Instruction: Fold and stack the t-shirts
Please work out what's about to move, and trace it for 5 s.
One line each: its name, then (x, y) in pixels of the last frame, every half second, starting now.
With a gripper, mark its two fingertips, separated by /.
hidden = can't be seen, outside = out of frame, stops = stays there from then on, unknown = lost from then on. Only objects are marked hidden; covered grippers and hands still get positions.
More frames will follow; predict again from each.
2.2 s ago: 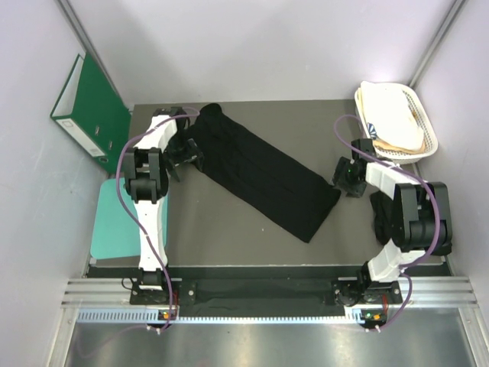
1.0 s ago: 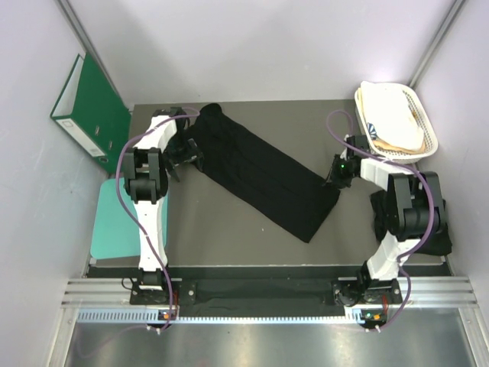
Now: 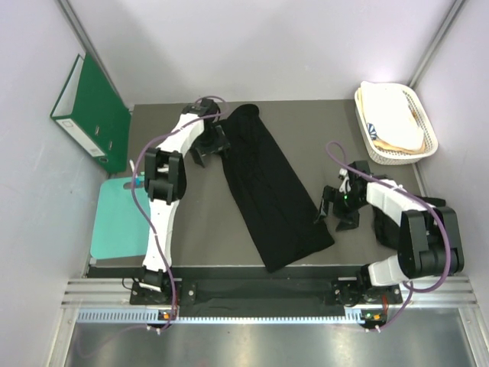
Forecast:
black t-shirt: (274, 190) (274, 190) (274, 190) (274, 190) (274, 190) (276, 190) (282, 189) (287, 188) stops
robot's left gripper: (204, 167)/(225, 158) (193, 180)/(216, 169) (200, 183)/(223, 174) (206, 181)/(228, 173) (206, 180)/(229, 172) (204, 179)/(227, 171) (206, 186)/(229, 178) (216, 192)/(239, 185) stops
robot's right gripper: (316, 221)/(336, 229) (306, 166)/(328, 172) (286, 140)/(304, 146) (278, 124)/(295, 131) (255, 133)/(268, 137) (260, 142)/(260, 142) (294, 142)/(294, 142) (297, 134)/(316, 143) (280, 113)/(298, 118) (275, 128)/(291, 131) (281, 131)/(285, 131)

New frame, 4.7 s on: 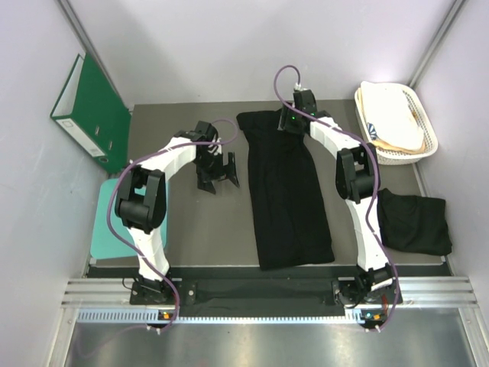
black t-shirt: (287, 188) (287, 188) (287, 188) (288, 188) (288, 187) (288, 187) (288, 187) (288, 187) (288, 187) (288, 185) (286, 178)
robot's left gripper: (216, 192)/(239, 186) (216, 193)/(239, 187) (216, 195)/(238, 189) (216, 195)/(238, 190) (216, 196)/(238, 190) (216, 197)/(238, 191) (234, 212)/(255, 205) (235, 259)/(256, 247) (256, 264)/(276, 253) (266, 260)/(266, 260) (267, 235)/(267, 235)
robot's right gripper: (278, 128)/(290, 130) (282, 132)/(282, 132) (291, 120)/(291, 120) (306, 124)/(306, 124) (313, 128)/(313, 128) (304, 133)/(326, 141) (317, 165)/(340, 175) (322, 224)/(342, 234) (323, 246)/(337, 255) (324, 252)/(325, 252) (325, 232)/(326, 232)

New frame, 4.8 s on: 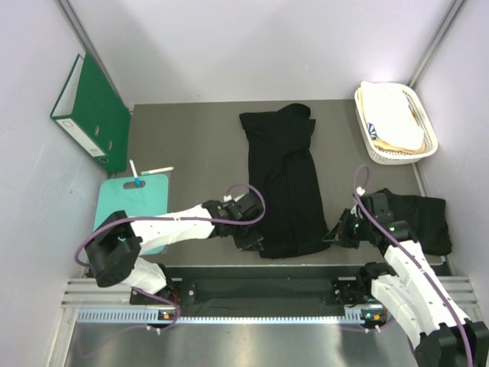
black t-shirt: (287, 182) (284, 169) (282, 161) (282, 158) (282, 156) (282, 156) (281, 156) (283, 158) (283, 168) (282, 168) (280, 162)
robot's left gripper: (261, 249)/(261, 249) (267, 223)/(267, 223) (263, 191)/(263, 191) (261, 172)/(261, 172) (242, 164)/(264, 153) (234, 202)/(255, 192) (250, 204)/(264, 195) (258, 200)/(258, 200) (259, 200)/(259, 200) (255, 190)/(256, 190) (254, 159)/(254, 159)
robot's right gripper: (325, 239)/(325, 239) (324, 211)/(324, 211) (319, 184)/(319, 184) (313, 166)/(313, 166) (307, 147)/(329, 153) (315, 185)/(334, 193) (310, 189)/(323, 195) (314, 196)/(314, 196) (319, 195)/(319, 195) (319, 192)/(319, 192) (312, 159)/(312, 160)

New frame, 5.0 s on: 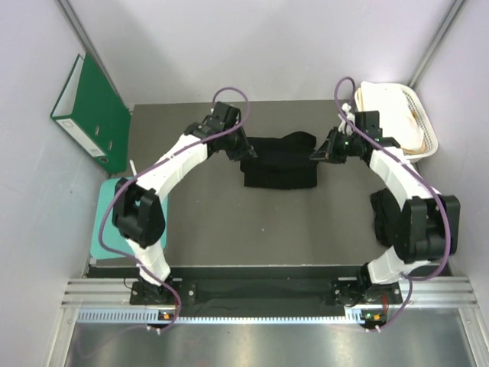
folded black t-shirt: (411, 222) (411, 222) (411, 222) (411, 222) (411, 222) (411, 222) (411, 222) (411, 222) (411, 222) (411, 222) (383, 207)
robot's left gripper: (255, 157)/(255, 156) (257, 145)/(257, 145) (230, 139)/(244, 124) (232, 166)/(247, 152) (244, 148)/(250, 142) (245, 150)/(248, 145) (236, 134)/(255, 128) (269, 165)/(288, 165) (265, 164)/(284, 164) (246, 164)/(264, 160) (247, 165)/(264, 160)
robot's right gripper: (312, 158)/(312, 158) (307, 142)/(307, 142) (304, 123)/(322, 134) (306, 152)/(324, 164) (297, 144)/(310, 153) (299, 149)/(306, 153) (320, 127)/(345, 134) (346, 183)/(373, 192) (368, 223)/(392, 224) (383, 236)/(383, 236) (357, 217)/(357, 217)

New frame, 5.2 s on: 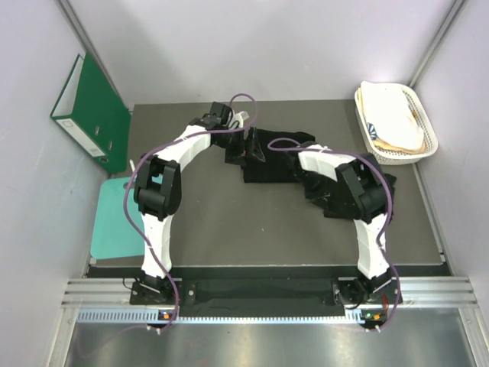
black t-shirt: (278, 157) (278, 157) (278, 157) (278, 156) (278, 156) (278, 164) (292, 172) (322, 181) (340, 184) (345, 186) (350, 186)
robot's left gripper: (246, 165)/(264, 160) (246, 162)/(264, 158) (231, 156)/(251, 153) (226, 157)/(245, 153) (225, 157)/(244, 152) (197, 135)/(216, 126) (198, 141)/(216, 131) (200, 141)/(217, 131) (201, 142)/(219, 132) (203, 145)/(221, 135) (204, 147)/(222, 137)
robot's right gripper: (327, 207)/(328, 207) (309, 211)/(325, 208) (302, 162)/(327, 168) (295, 153)/(314, 164) (288, 150)/(303, 157) (285, 169)/(286, 169) (307, 162)/(308, 162) (341, 173)/(342, 173) (367, 185)/(368, 185) (372, 179)/(373, 179) (373, 192)/(379, 193)

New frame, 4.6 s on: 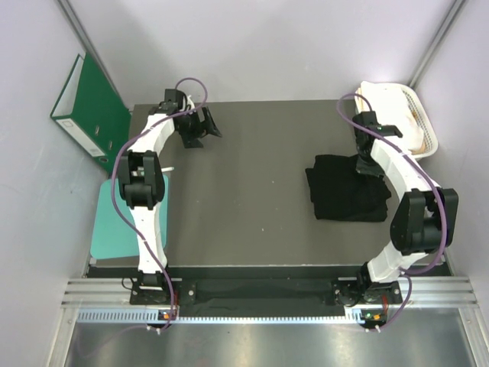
black t-shirt: (348, 184) (351, 186) (352, 187) (352, 187) (353, 188) (354, 189) (373, 199) (394, 210) (402, 214) (408, 216) (408, 216)
folded black t-shirt: (351, 194) (353, 195) (355, 196) (355, 196) (355, 196) (357, 196) (375, 206) (396, 217) (405, 221) (411, 223) (411, 223)
robot's left gripper: (204, 146)/(221, 136) (204, 147)/(222, 137) (207, 152)/(225, 142) (210, 152)/(228, 143) (210, 154)/(228, 145) (210, 155)/(228, 145) (210, 155)/(228, 145) (212, 156)/(230, 147) (213, 156)/(231, 147) (212, 156)/(230, 147) (204, 152)/(225, 147)
robot's right gripper: (373, 177)/(374, 178) (366, 191)/(389, 195) (377, 155)/(407, 167) (315, 163)/(316, 163) (302, 177)/(302, 177) (319, 188)/(319, 188) (339, 196)/(339, 196) (359, 206)/(359, 206) (372, 214)/(372, 214) (365, 192)/(368, 193) (307, 152)/(334, 154)

